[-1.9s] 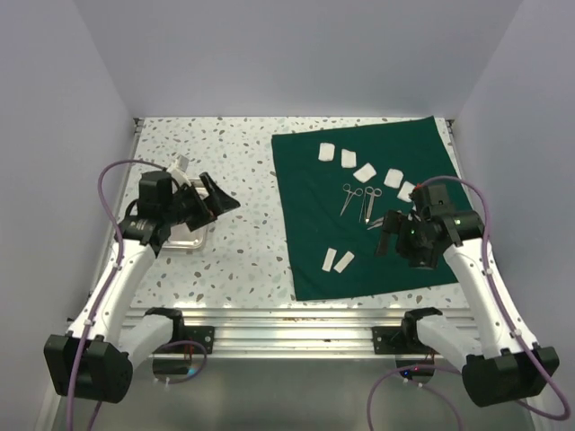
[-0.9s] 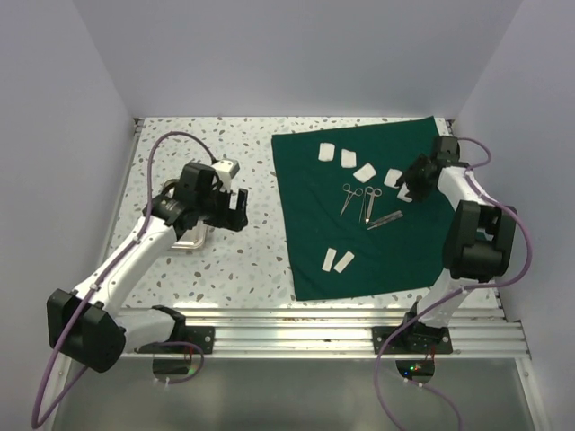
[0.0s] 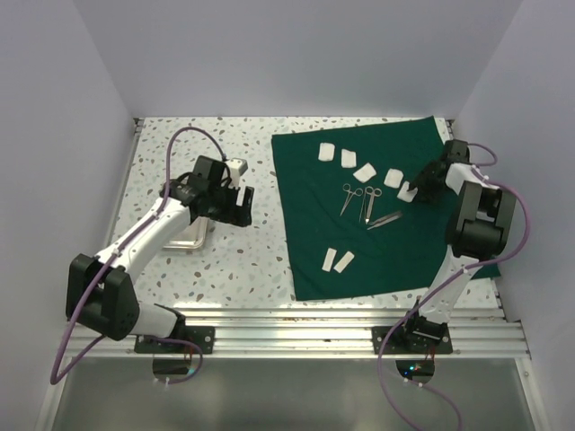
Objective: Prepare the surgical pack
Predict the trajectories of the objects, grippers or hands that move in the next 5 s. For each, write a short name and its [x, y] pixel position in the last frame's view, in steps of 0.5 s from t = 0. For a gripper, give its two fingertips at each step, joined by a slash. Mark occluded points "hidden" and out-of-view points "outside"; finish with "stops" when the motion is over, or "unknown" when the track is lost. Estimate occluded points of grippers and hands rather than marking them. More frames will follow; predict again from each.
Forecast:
white gauze pad: [407, 192] [406, 190] [405, 183] [395, 167] [392, 171] [391, 174] stops
robot's right gripper: [409, 191]/[417, 198] [411, 191]/[411, 191] [412, 178]/[412, 178] [403, 161]/[403, 161] [398, 168]/[398, 168] [397, 171]/[397, 171] [398, 173]/[398, 173] [401, 176]/[401, 176] [400, 179]/[400, 179] [399, 171]/[405, 178] [396, 177]/[402, 184]

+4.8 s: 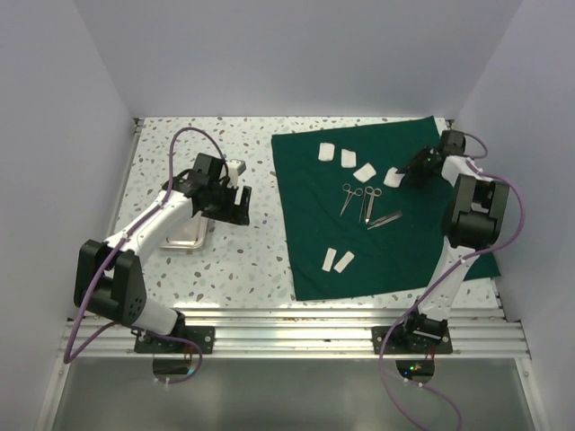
white gauze pad: [394, 177] [394, 177] [394, 177] [394, 176] [356, 178] [307, 190] [283, 200] [274, 202] [270, 205] [253, 204] [219, 198]
white gauze pad: [394, 178] [394, 178] [394, 178] [394, 177] [356, 179] [307, 191] [283, 201] [274, 203] [270, 205] [253, 205] [219, 199]
robot's left gripper: [225, 217]/[248, 222] [225, 218]/[248, 223] [225, 218]/[248, 223] [226, 217]/[251, 222] [242, 210]/[263, 209] [259, 208]/[268, 199] [263, 205]/[267, 192] [268, 203]/[269, 190] [269, 201]/[269, 196] [251, 196]/[251, 196] [203, 185]/[203, 185]
robot's right gripper: [398, 173]/[403, 180] [395, 178]/[401, 184] [394, 179]/[399, 185] [394, 183]/[394, 183] [378, 172]/[378, 172] [304, 198]/[304, 198] [284, 202]/[284, 202] [275, 207]/[275, 207] [272, 207]/[272, 207] [272, 201]/[287, 204] [298, 205]/[314, 210]

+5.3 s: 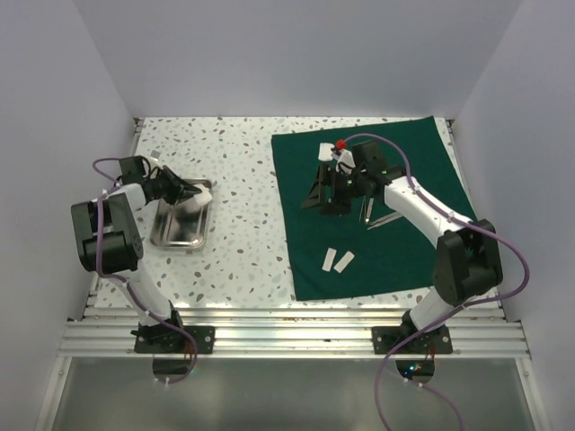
white gauze pad: hidden hidden hidden hidden [365, 172] [364, 172] [363, 172] [362, 163] [360, 141] [348, 151] [345, 156]
robot's left gripper: [200, 191]/[200, 191] [199, 198]/[199, 198] [191, 199]/[199, 189] [180, 204]/[194, 189] [205, 200]/[221, 191] [214, 203]/[227, 197] [214, 205]/[227, 199] [215, 207]/[227, 201] stops
robot's right gripper: [302, 207]/[318, 212] [303, 207]/[319, 213] [303, 207]/[319, 212] [305, 196]/[322, 203] [362, 175]/[374, 185] [367, 172]/[375, 179] [366, 169]/[371, 174] [367, 169]/[367, 169] [362, 140]/[362, 140] [349, 149]/[349, 149] [346, 155]/[346, 155]

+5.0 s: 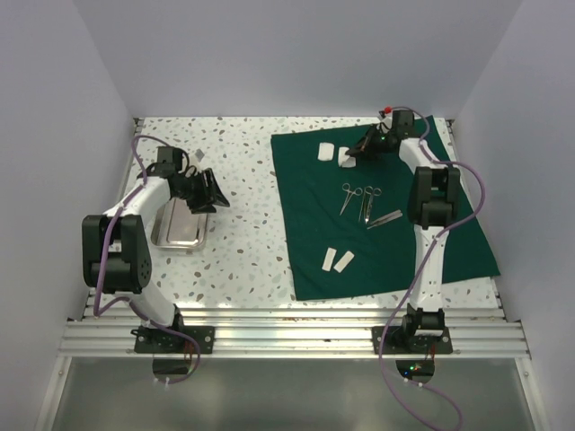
white gauze pad: [345, 156] [347, 156] [346, 157] [346, 157] [347, 157] [347, 157] [347, 157] [347, 157] [346, 157] [343, 156] [318, 132]
white gauze pad: [349, 158] [349, 158] [349, 158] [349, 158] [349, 158] [348, 158] [348, 158] [348, 158] [346, 158] [343, 157] [318, 133]
robot's right gripper: [346, 155]/[346, 155] [348, 155]/[348, 155] [348, 158]/[348, 158] [349, 157]/[350, 157] [347, 150]/[353, 155] [349, 155]/[357, 161] [348, 161]/[356, 167] [347, 160]/[353, 166] [350, 162]/[351, 163] [345, 156]/[345, 156] [321, 129]/[321, 129]

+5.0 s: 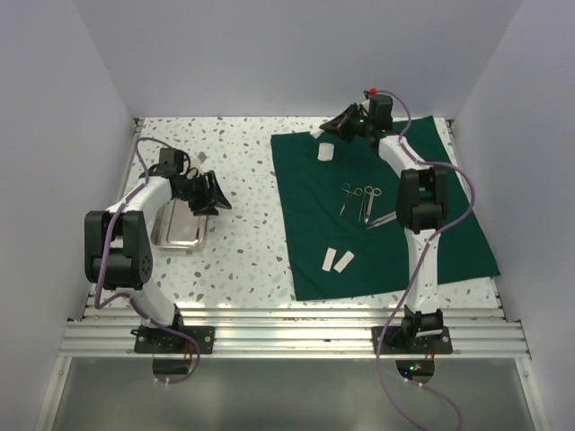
white gauze pad: [317, 131] [315, 142] [318, 151] stops
white gauze pad: [317, 132] [315, 143] [318, 152] stops
robot's right gripper: [321, 129]/[321, 129] [318, 140]/[318, 140] [320, 153]/[320, 153] [322, 153]/[322, 153] [323, 148]/[323, 148] [324, 152]/[324, 152] [325, 156]/[327, 157] [328, 152]/[334, 157] [331, 142]/[340, 149] [326, 149]/[334, 156] [321, 151]/[326, 155]

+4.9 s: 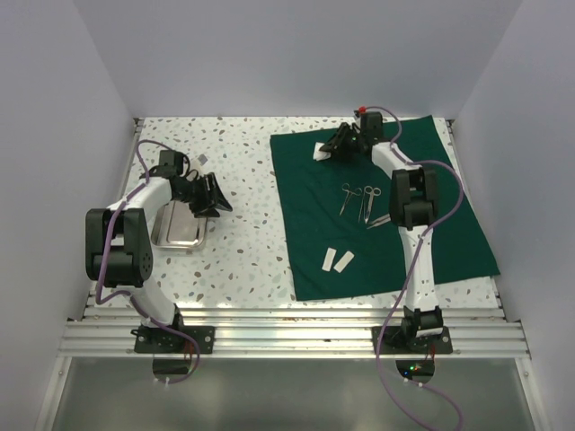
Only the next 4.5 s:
white gauze pad: [322, 151] [299, 166] [276, 180] [263, 193] [256, 197] [251, 199] [218, 195] [200, 200] [196, 202] [194, 200]
white gauze pad: [322, 152] [299, 166] [276, 181] [263, 193] [256, 197] [251, 199] [218, 195] [200, 200] [196, 202] [194, 200]
white gauze pad: [323, 152] [300, 167] [277, 181] [264, 194] [257, 198] [251, 200] [219, 196] [200, 201] [196, 202] [194, 200]
robot's left gripper: [220, 214]/[231, 208] [224, 212]/[237, 204] [242, 201]/[250, 189] [250, 202]/[255, 189] [252, 201]/[255, 190] [253, 194]/[253, 194] [214, 187]/[214, 187] [192, 200]/[192, 200] [193, 200]/[193, 200] [191, 194]/[191, 194]
robot's right gripper: [321, 151]/[326, 155] [321, 151]/[321, 151] [290, 160]/[290, 160] [266, 193]/[266, 193] [256, 196]/[256, 196] [256, 199]/[256, 199] [271, 198]/[281, 202] [292, 206]/[303, 211] [295, 210]/[306, 215] [295, 213]/[306, 217]

